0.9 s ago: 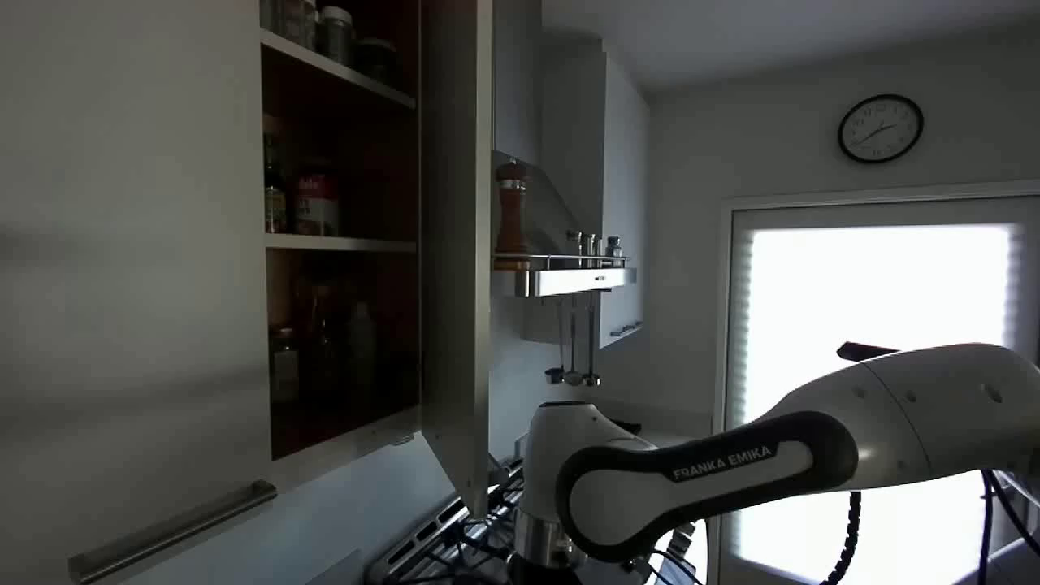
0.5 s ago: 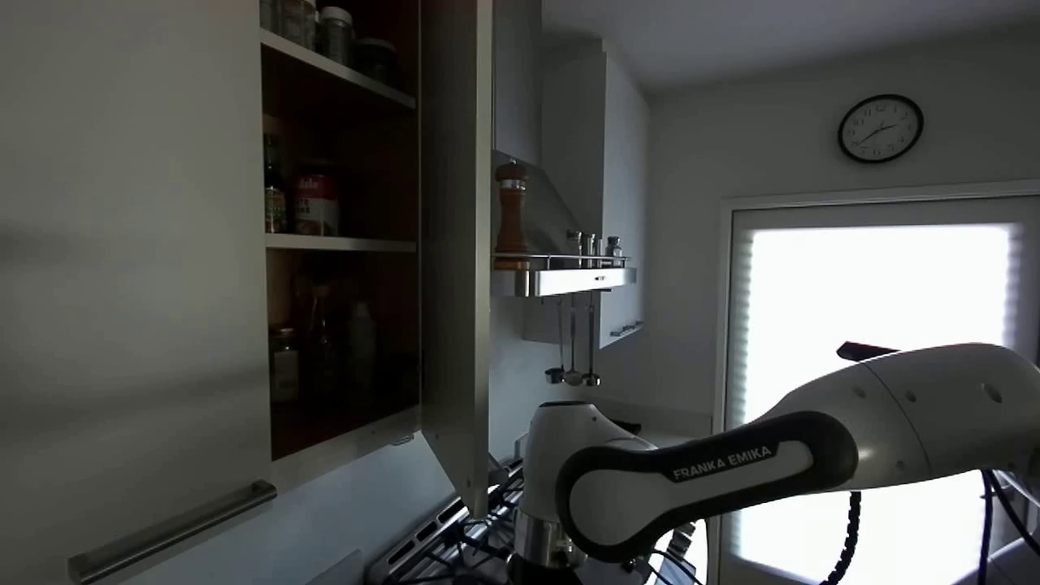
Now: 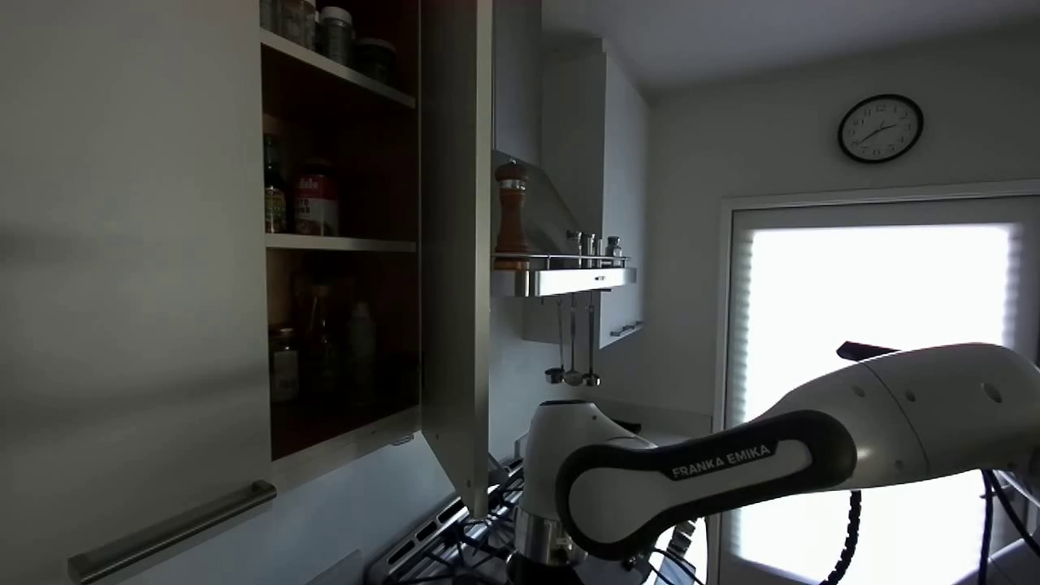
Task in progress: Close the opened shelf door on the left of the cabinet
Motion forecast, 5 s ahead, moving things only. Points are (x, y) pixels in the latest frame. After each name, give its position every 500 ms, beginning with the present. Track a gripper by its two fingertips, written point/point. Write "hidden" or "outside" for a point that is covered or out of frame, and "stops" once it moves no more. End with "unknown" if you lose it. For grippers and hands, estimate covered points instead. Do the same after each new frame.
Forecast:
white cabinet door: (457, 244) (457, 244) (457, 244) (457, 244) (457, 244) (457, 244) (457, 244) (457, 244) (452, 244) (442, 246) (424, 251)
gripper: outside outside outside (574, 583)/(543, 567) (571, 576)/(541, 553) (544, 532)/(523, 492) (518, 487)/(510, 434) (494, 485)/(486, 430) (481, 488)/(473, 431) (463, 490)/(456, 428) (434, 495)/(427, 431)

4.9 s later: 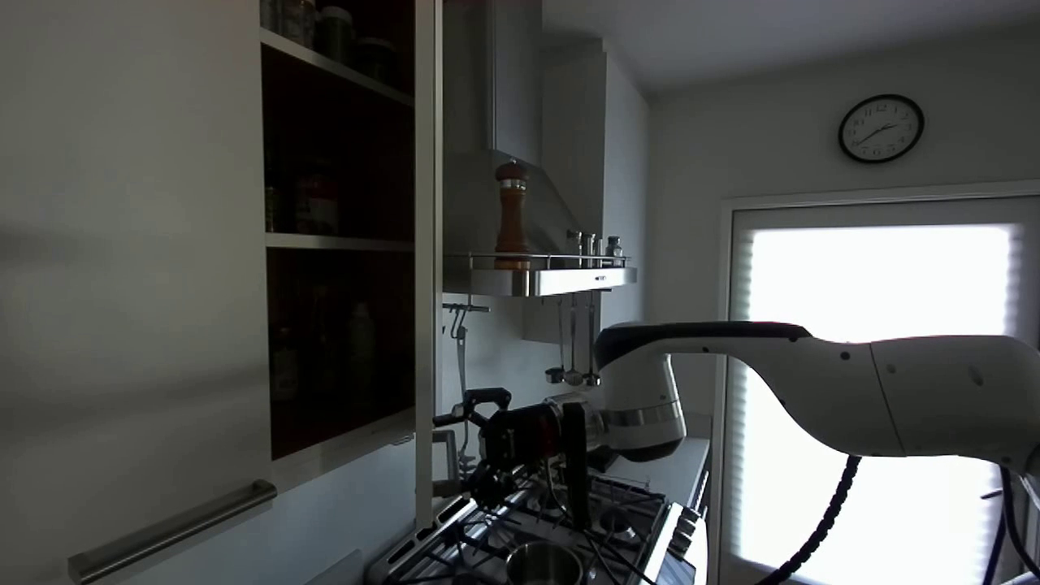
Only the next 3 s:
white cabinet door: (427, 252) (402, 245) (362, 237) (358, 235) stops
gripper: (438, 494)/(432, 431) (409, 496)/(400, 432) (395, 482)/(385, 422) (418, 483)/(400, 435) (451, 466)/(431, 430) (497, 448)/(474, 430) (546, 438)/(528, 433)

